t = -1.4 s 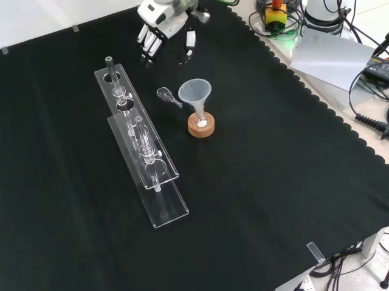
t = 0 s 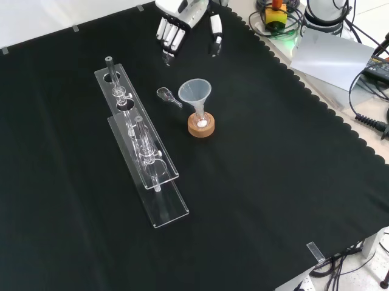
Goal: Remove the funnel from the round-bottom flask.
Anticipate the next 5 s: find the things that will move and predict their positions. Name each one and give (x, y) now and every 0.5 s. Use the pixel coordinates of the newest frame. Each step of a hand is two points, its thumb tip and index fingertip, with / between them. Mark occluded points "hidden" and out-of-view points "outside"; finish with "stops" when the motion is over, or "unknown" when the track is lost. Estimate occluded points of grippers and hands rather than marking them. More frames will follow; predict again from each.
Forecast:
translucent plastic funnel: (196, 96) (196, 96) (196, 96) (196, 96) (196, 96) (196, 96) (196, 96) (196, 96) (197, 93) (198, 86) (199, 78)
white five-fingered robot hand: (213, 55)/(169, 64) (221, 64)/(176, 77) (228, 72)/(182, 89) (226, 79)/(181, 100) (221, 82)/(179, 106) (219, 84)/(176, 107) (217, 85)/(176, 109) (216, 85)/(179, 109) (217, 82)/(181, 105) (219, 76)/(182, 98) (220, 68)/(183, 89)

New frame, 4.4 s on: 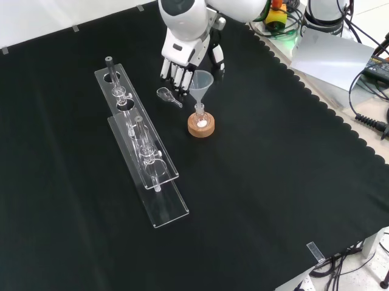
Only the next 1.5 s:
translucent plastic funnel: (198, 87) (199, 79) (199, 71) (199, 67)
white five-fingered robot hand: (219, 78)/(182, 99) (220, 69)/(183, 90) (220, 62)/(182, 82) (221, 57)/(182, 78)

